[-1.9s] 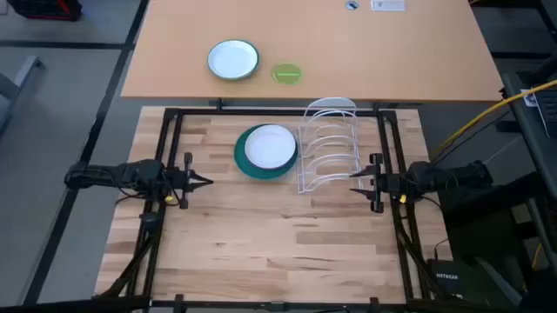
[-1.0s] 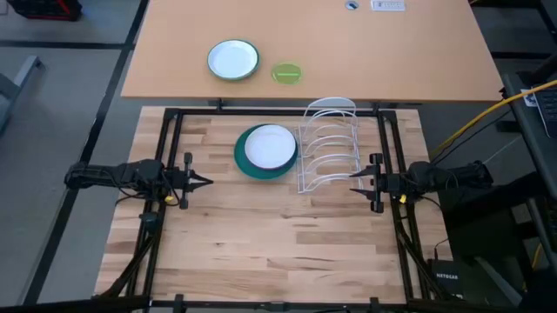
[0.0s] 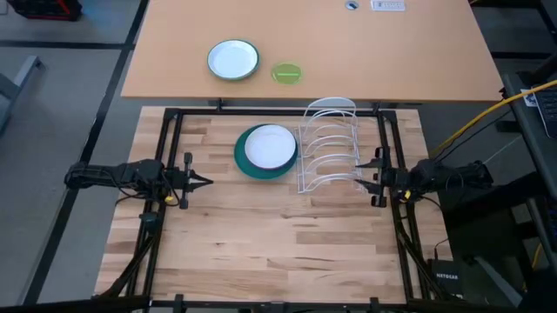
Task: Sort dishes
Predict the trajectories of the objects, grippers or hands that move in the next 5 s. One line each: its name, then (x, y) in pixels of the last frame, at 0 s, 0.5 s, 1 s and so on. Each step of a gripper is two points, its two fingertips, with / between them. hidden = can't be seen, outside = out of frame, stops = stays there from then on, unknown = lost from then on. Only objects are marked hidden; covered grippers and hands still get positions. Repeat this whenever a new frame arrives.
white plate: (270, 146) (270, 146) (270, 146) (270, 146) (270, 146) (269, 146) (269, 146) (266, 144) (260, 141) (253, 141) (246, 146)
robot's left gripper: (213, 183)/(213, 183) (214, 182)/(214, 182) (214, 182)/(214, 182) (214, 182)/(214, 182) (214, 182)/(214, 182) (214, 182)/(213, 182) (213, 182)/(213, 182) (213, 181)/(213, 181) (213, 179)/(213, 180) (213, 170)/(213, 170) (209, 155)/(211, 161)
robot's right gripper: (355, 179)/(356, 167) (348, 173)/(350, 160) (292, 165)/(291, 153) (273, 163)/(269, 153) (277, 171)/(273, 163) (279, 171)/(276, 163) (278, 166)/(277, 166) (277, 166)/(277, 165) (271, 157)/(271, 157) (270, 163)/(270, 163) (269, 174)/(269, 174)

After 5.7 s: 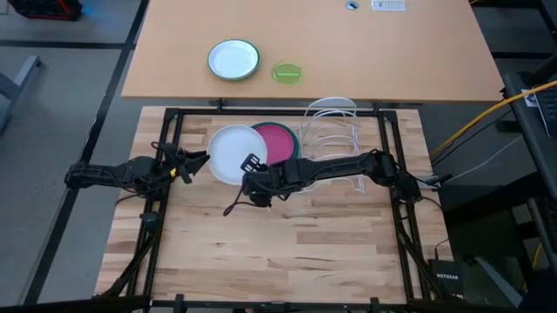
white plate: (237, 155) (228, 158) (230, 159) (229, 157) (236, 158) (251, 161) (293, 169) (315, 157) (328, 169) (330, 178) (332, 184)
robot's left gripper: (208, 152)/(209, 156) (212, 156)/(215, 159) (216, 156)/(217, 157) (215, 153)/(215, 154) (213, 148)/(214, 148) (236, 154)/(236, 155) (283, 161)/(283, 162) (299, 146)/(300, 148) (317, 161)/(317, 163) (318, 168)/(319, 171) (321, 170)/(323, 177)
robot's right gripper: (259, 174)/(258, 174) (248, 178)/(248, 178) (248, 179)/(248, 179) (249, 180)/(244, 176) (247, 162)/(241, 154) (282, 122)/(281, 110) (338, 105)/(342, 91) (342, 121)/(344, 108) (340, 125)/(341, 113) (339, 129)/(340, 118) (337, 131)/(337, 119)

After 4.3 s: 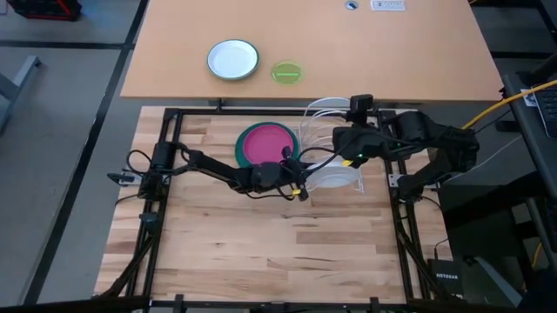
white plate: (331, 173) (328, 184) (339, 184) stops
pink plate: (269, 146) (269, 146) (269, 146) (269, 146) (269, 146) (268, 144) (261, 137) (256, 132) stops
robot's left gripper: (318, 166)/(319, 168) (320, 173)/(322, 177) (320, 164)/(324, 175) (285, 153)/(288, 162) (266, 162)/(267, 169) (265, 164)/(266, 169) (264, 158)/(264, 158) (263, 154)/(263, 154) (266, 157)/(266, 157) stops
robot's right gripper: (340, 127)/(340, 115) (339, 130)/(339, 119) (337, 131)/(337, 120) (333, 147)/(332, 137) (323, 160)/(321, 151) (321, 164)/(318, 155) (317, 159)/(316, 149) (310, 136)/(311, 126) (288, 129)/(289, 120) (278, 132)/(281, 123) (279, 124)/(282, 114)

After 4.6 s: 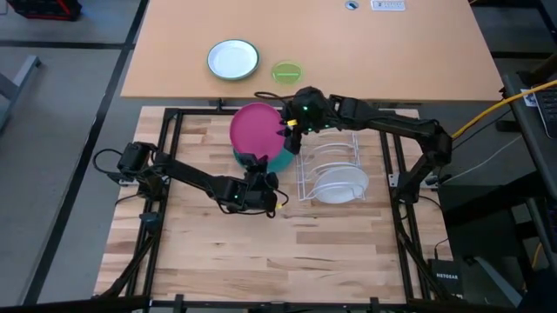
pink plate: (258, 132) (258, 133) (259, 133) (254, 138) (254, 137) (269, 132) (294, 134) (309, 143) (322, 153) (332, 161) (332, 164)
robot's left gripper: (268, 157)/(268, 157) (268, 157)/(268, 157) (268, 157)/(268, 157) (269, 157)/(269, 157) (267, 155)/(270, 159) (271, 159)/(276, 166) (256, 160)/(261, 167) (246, 155)/(252, 162) stops
robot's right gripper: (278, 131)/(281, 123) (281, 119)/(285, 110) (279, 126)/(282, 117) (274, 123)/(274, 121) (268, 115)/(268, 115) (276, 103)/(276, 103) (311, 103)/(311, 103) (338, 121)/(338, 121) (338, 131)/(338, 131) (338, 147)/(338, 147) (338, 155)/(339, 154)

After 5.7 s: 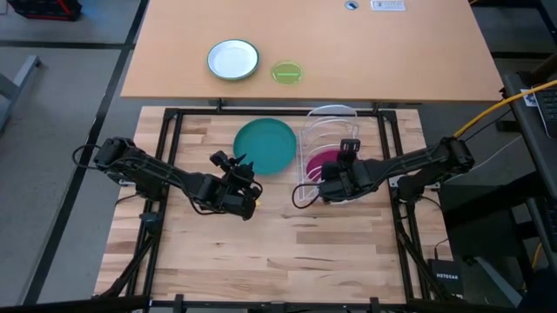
large teal plate: (265, 146) (265, 146) (265, 146) (265, 146) (265, 146) (264, 145) (261, 142) (258, 137) stops
robot's left gripper: (246, 154)/(252, 161) (247, 155)/(252, 161) (250, 164)/(253, 171) (257, 163)/(258, 171) (260, 171)/(260, 178) (262, 170)/(262, 172) (263, 171)/(263, 171) (257, 166)/(257, 166) (260, 166)/(260, 166) stops
robot's right gripper: (338, 161)/(339, 155) (333, 155)/(334, 148) (314, 156)/(315, 149) (314, 153)/(314, 146) (314, 150)/(314, 143) (311, 146)/(311, 140) (305, 127)/(306, 120) (296, 117)/(298, 111) (288, 123)/(290, 117) (287, 120)/(288, 114) (284, 108)/(285, 102)

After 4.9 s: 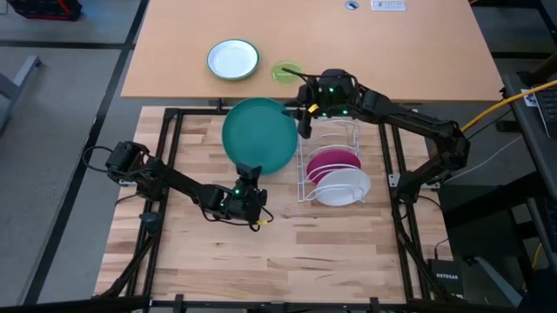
large teal plate: (260, 136) (261, 136) (265, 134) (265, 134) (260, 130) (270, 113) (303, 105) (325, 113) (336, 130) stops
robot's right gripper: (282, 112)/(284, 106) (289, 112)/(291, 106) (291, 116)/(294, 110) (286, 118)/(289, 114) (278, 105)/(279, 104) (285, 90)/(286, 89) (315, 75)/(315, 74) (332, 89)/(332, 87) (331, 110)/(331, 109) (330, 115)/(329, 111) (326, 112)/(326, 107)

